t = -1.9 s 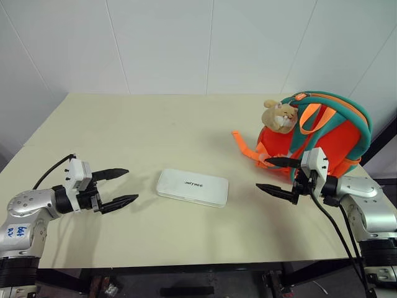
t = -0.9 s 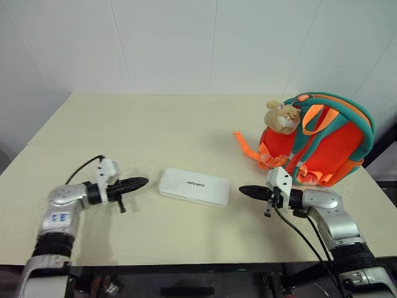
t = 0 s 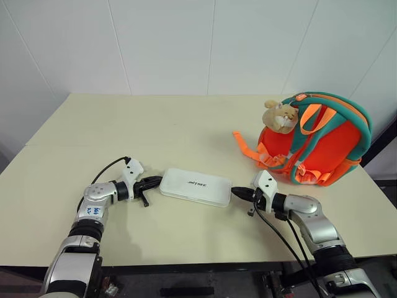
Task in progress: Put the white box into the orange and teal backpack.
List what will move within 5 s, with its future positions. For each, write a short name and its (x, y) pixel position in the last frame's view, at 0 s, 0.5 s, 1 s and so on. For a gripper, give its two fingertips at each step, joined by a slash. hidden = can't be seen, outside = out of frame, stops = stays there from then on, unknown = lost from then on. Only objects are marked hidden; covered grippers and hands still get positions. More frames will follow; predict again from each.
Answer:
white box: (195, 188) (201, 188) (202, 189) (202, 189) (202, 189) (205, 190) (209, 189) (211, 187) (209, 184) (205, 180) (196, 178)
left gripper: (163, 178)/(163, 180) (165, 189)/(165, 191) (166, 193)/(166, 195) (151, 185)/(156, 195) (162, 186)/(161, 194) (179, 186)/(172, 190) (185, 181)/(180, 186) (188, 176)/(184, 182) (189, 173)/(185, 180) (190, 173)/(186, 179) (185, 174)/(182, 178)
right gripper: (231, 189)/(231, 191) (235, 185)/(235, 187) (236, 184)/(236, 186) (251, 176)/(245, 189) (247, 183)/(239, 191) (237, 191)/(230, 191) (235, 190)/(229, 188) (235, 188)/(230, 186) (236, 186)/(229, 185) (237, 181)/(226, 185) (249, 174)/(234, 182)

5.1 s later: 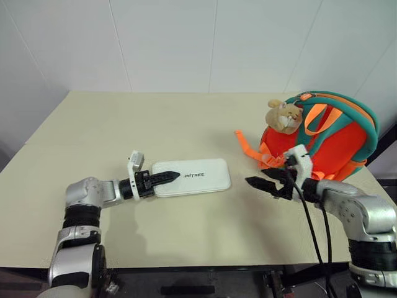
white box: (192, 178) (168, 171) (178, 172) (167, 169) (150, 165) (142, 160) (154, 147) (166, 135) (183, 140) (213, 149) (242, 152)
orange and teal backpack: (316, 138) (316, 138) (316, 138) (311, 138) (279, 144) (245, 157) (247, 162) (250, 167) (251, 170) stops
tan plush keychain: (280, 117) (280, 117) (280, 117) (272, 114) (240, 125) (210, 149) (212, 156) (214, 162) (216, 166) (214, 166) (211, 167)
left gripper: (181, 174)/(177, 179) (158, 169)/(156, 174) (167, 171)/(165, 176) (157, 169)/(155, 173) (141, 165)/(139, 170) (133, 161)/(131, 164) (144, 151)/(141, 153) (155, 142)/(151, 141) (171, 145)/(168, 140) (199, 152)/(197, 145) (224, 156)/(222, 148)
right gripper: (261, 170)/(244, 179) (328, 154)/(300, 159) (319, 143)/(293, 142) (281, 135)/(270, 133) (250, 141)/(244, 140) (233, 162)/(227, 161) (237, 173)/(231, 173) (240, 185)/(235, 185) (242, 190)/(237, 190) (239, 189)/(234, 189) (235, 189)/(230, 189)

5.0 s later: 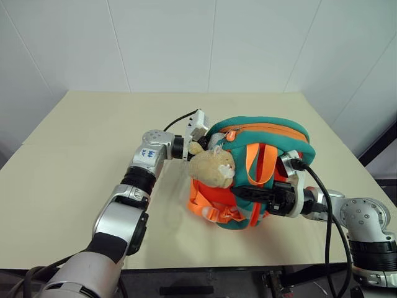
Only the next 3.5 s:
tan plush keychain: (211, 167) (208, 172) (208, 166) (208, 166) (207, 163) (193, 165) (181, 174) (174, 181)
left gripper: (224, 156)/(222, 148) (213, 169)/(218, 142) (171, 158)/(175, 137) (208, 175)/(205, 150) (214, 169)/(210, 154) (199, 166)/(195, 158) (188, 173)/(184, 171) (182, 179)/(177, 181)

